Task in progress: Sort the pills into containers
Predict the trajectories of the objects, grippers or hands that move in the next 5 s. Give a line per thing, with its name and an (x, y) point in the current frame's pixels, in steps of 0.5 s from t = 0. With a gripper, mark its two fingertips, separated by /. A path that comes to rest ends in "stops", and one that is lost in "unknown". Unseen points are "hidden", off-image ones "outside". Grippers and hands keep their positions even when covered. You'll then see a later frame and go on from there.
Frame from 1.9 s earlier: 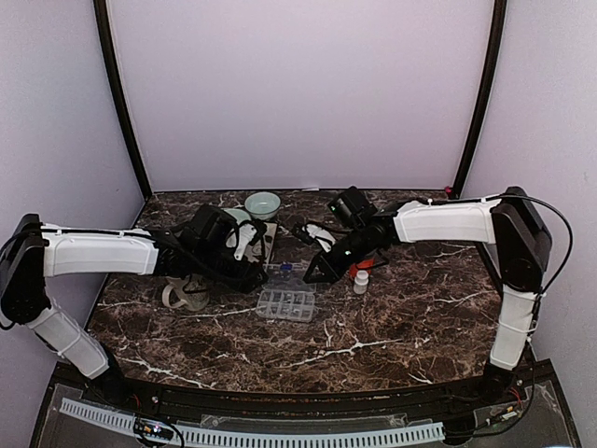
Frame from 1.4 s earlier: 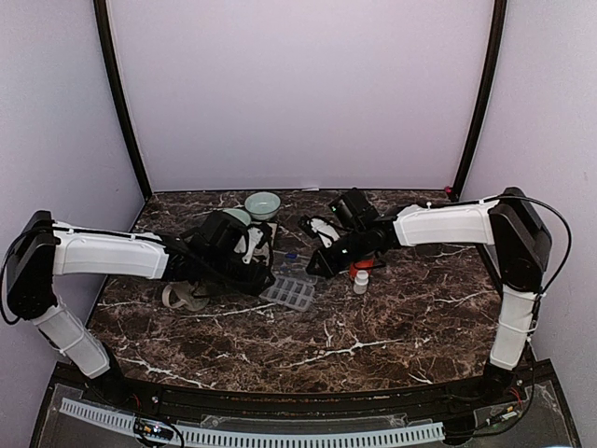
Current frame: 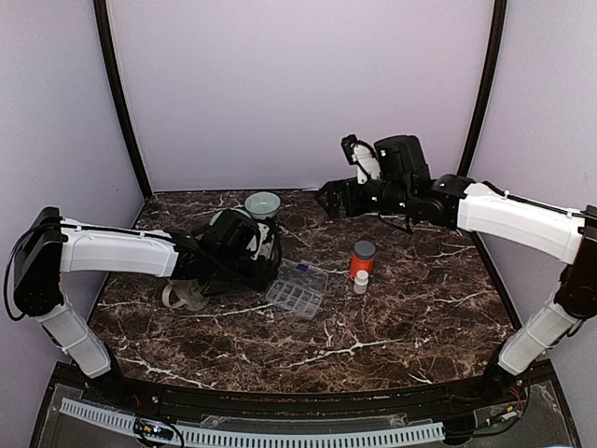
orange pill bottle: (362, 262) (362, 262) (362, 262) (362, 262) (362, 262) (362, 262) (362, 262) (353, 240) (341, 216) (327, 208) (313, 200)
robot's left gripper: (258, 265)/(277, 274) (260, 273)/(278, 283) (267, 277)/(284, 288) (273, 281)/(288, 293) (275, 277)/(289, 290) (275, 271)/(289, 284) (275, 269)/(289, 283) (270, 246)/(288, 259) (265, 226)/(291, 238) (245, 210)/(266, 206) (258, 201)/(265, 191)
robot's right gripper: (317, 196)/(351, 189) (339, 190)/(371, 186) (353, 235)/(387, 228) (352, 249)/(385, 244) (353, 253)/(385, 249) (351, 256)/(381, 252) (354, 258)/(374, 255) (353, 254)/(370, 251) (337, 203)/(353, 204) (323, 192)/(333, 199) (317, 182)/(322, 193)

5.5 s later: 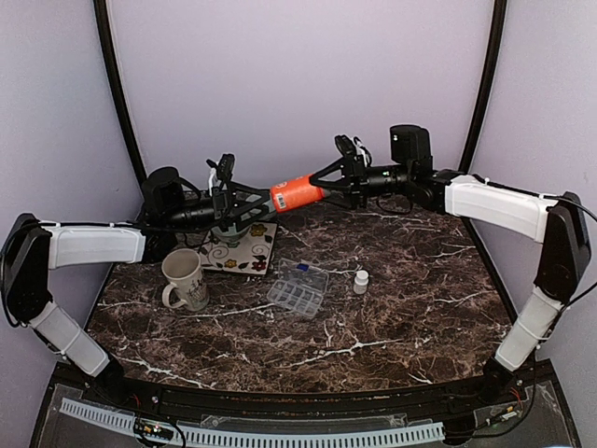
orange pill bottle: (298, 192) (290, 196) (283, 201) (280, 202) (278, 200) (277, 199) (278, 199) (278, 202) (280, 204) stops
gray bottle cap: (325, 185) (315, 188) (307, 193) (305, 194) (303, 192) (302, 191) (303, 191) (303, 195) (304, 197) stops
robot's left gripper: (268, 208)/(269, 196) (270, 206)/(270, 194) (272, 204)/(270, 193) (271, 204)/(269, 193) (271, 205)/(269, 194) (272, 207)/(271, 198) (274, 206)/(273, 199) (274, 209)/(273, 202) (274, 211)/(274, 205) stops
robot's right gripper: (310, 182)/(313, 193) (301, 185)/(303, 198) (293, 191)/(296, 203) (292, 191)/(294, 204) (289, 190)/(291, 203) (288, 188)/(290, 201) (288, 188)/(291, 201) (288, 193)/(294, 207) (292, 191)/(299, 206) (297, 191)/(303, 206) (300, 196)/(305, 207)

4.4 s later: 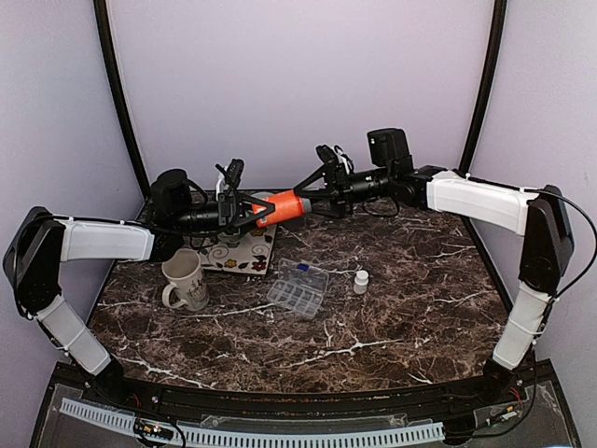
orange pill bottle: (281, 207) (281, 208) (284, 199) (285, 192) (286, 196) stops
gray bottle cap: (305, 201) (306, 202) (308, 194) (309, 187) (311, 191) stops
robot's left gripper: (274, 213)/(274, 208) (274, 214)/(274, 209) (280, 207)/(277, 199) (284, 201)/(277, 188) (285, 202)/(278, 189) (285, 207)/(281, 197) (282, 206)/(282, 200) stops
robot's right gripper: (296, 191)/(303, 207) (299, 196)/(305, 207) (304, 192)/(309, 196) (305, 190)/(312, 183) (304, 188)/(315, 180) (313, 176)/(323, 182) (307, 188)/(317, 200) (308, 191)/(315, 201) stops

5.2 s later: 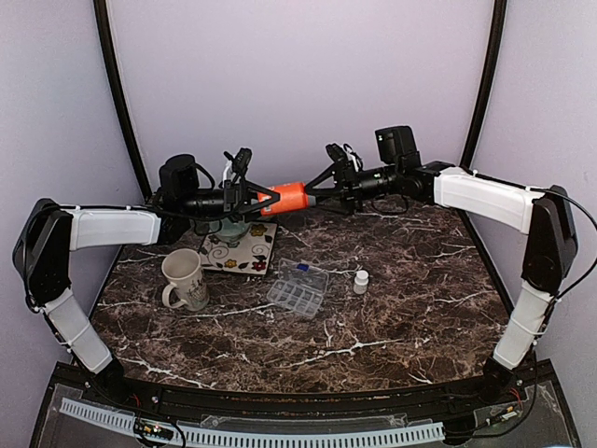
orange pill bottle: (285, 198) (286, 196) (289, 191) (289, 185) (290, 187) (292, 190) (291, 194) (294, 192) (296, 187) (296, 181) (297, 180)
gray bottle cap: (310, 194) (311, 192) (314, 187) (314, 179) (316, 182) (317, 187) (316, 193) (318, 190) (322, 183) (323, 177) (324, 175)
robot's left gripper: (280, 204)/(280, 198) (281, 203)/(280, 197) (291, 196)/(285, 185) (290, 193)/(282, 181) (290, 195)/(283, 185) (287, 195)/(286, 190) (286, 200)/(286, 196) (287, 198)/(287, 194) (296, 185)/(290, 174) (296, 184)/(289, 172) (296, 188)/(290, 178)
robot's right gripper: (306, 190)/(312, 204) (304, 188)/(309, 198) (312, 187)/(318, 185) (311, 185)/(320, 176) (315, 186)/(326, 184) (317, 175)/(323, 188) (311, 182)/(318, 199) (310, 185)/(315, 196) (322, 171)/(328, 169) (320, 172)/(328, 166) (321, 170)/(336, 161)

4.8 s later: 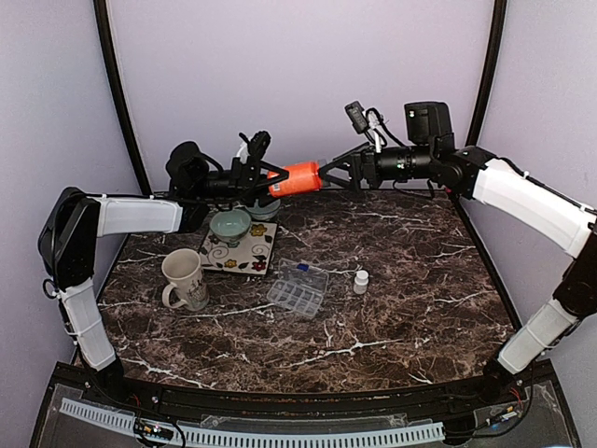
orange pill bottle: (297, 178) (298, 182) (299, 184) (300, 183) (300, 183) (305, 178) (305, 177) (304, 175) (305, 176) (306, 181) (308, 188)
gray bottle cap: (324, 174) (324, 177) (325, 181) (326, 181) (326, 180) (331, 174) (331, 171) (331, 169) (331, 170) (333, 177) (335, 186)
robot's left gripper: (296, 186)/(289, 175) (295, 188)/(290, 180) (293, 187)/(291, 182) (295, 187)/(294, 184) (295, 188)/(294, 184) (302, 185)/(297, 174) (303, 183)/(296, 169) (304, 185)/(296, 170) (303, 185)/(295, 171) (305, 191)/(298, 179) (307, 194)/(301, 184)
robot's right gripper: (320, 172)/(334, 163) (332, 160)/(344, 162) (323, 167)/(330, 184) (321, 172)/(326, 188) (320, 175)/(323, 186) (326, 173)/(331, 172) (328, 171)/(335, 164) (328, 173)/(335, 165) (329, 169)/(338, 162) (331, 157)/(335, 163) (326, 165)/(332, 176)

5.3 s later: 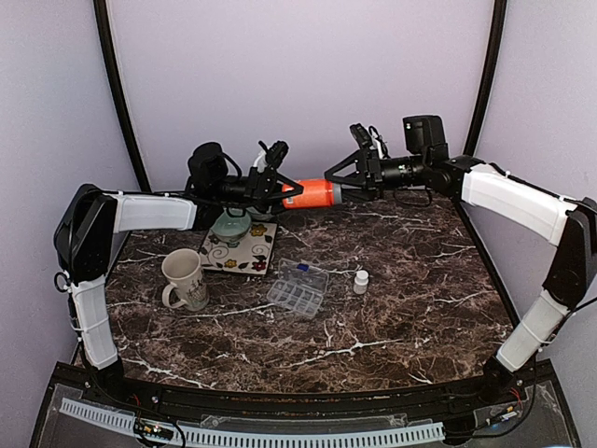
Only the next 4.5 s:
orange pill bottle: (310, 193) (310, 193) (310, 188) (309, 184) (308, 181) (309, 178) (308, 177) (305, 177) (298, 182) (288, 185)
gray bottle cap: (336, 191) (336, 192) (336, 186) (335, 181) (335, 178) (336, 175) (335, 172) (334, 190) (331, 239) (336, 262)
robot's left gripper: (307, 199)/(303, 190) (307, 199)/(303, 191) (307, 195)/(302, 185) (306, 190)/(300, 179) (306, 187)/(299, 174) (307, 187)/(300, 173) (307, 186)/(299, 172) (301, 181)/(292, 168) (299, 185)/(290, 174) (287, 191)/(280, 183)
robot's right gripper: (326, 176)/(332, 186) (327, 183)/(332, 192) (328, 179)/(333, 179) (327, 180)/(334, 171) (327, 176)/(334, 166) (329, 173)/(335, 164) (329, 171)/(335, 163) (337, 169)/(345, 161) (339, 173)/(349, 168) (338, 192)/(352, 189)

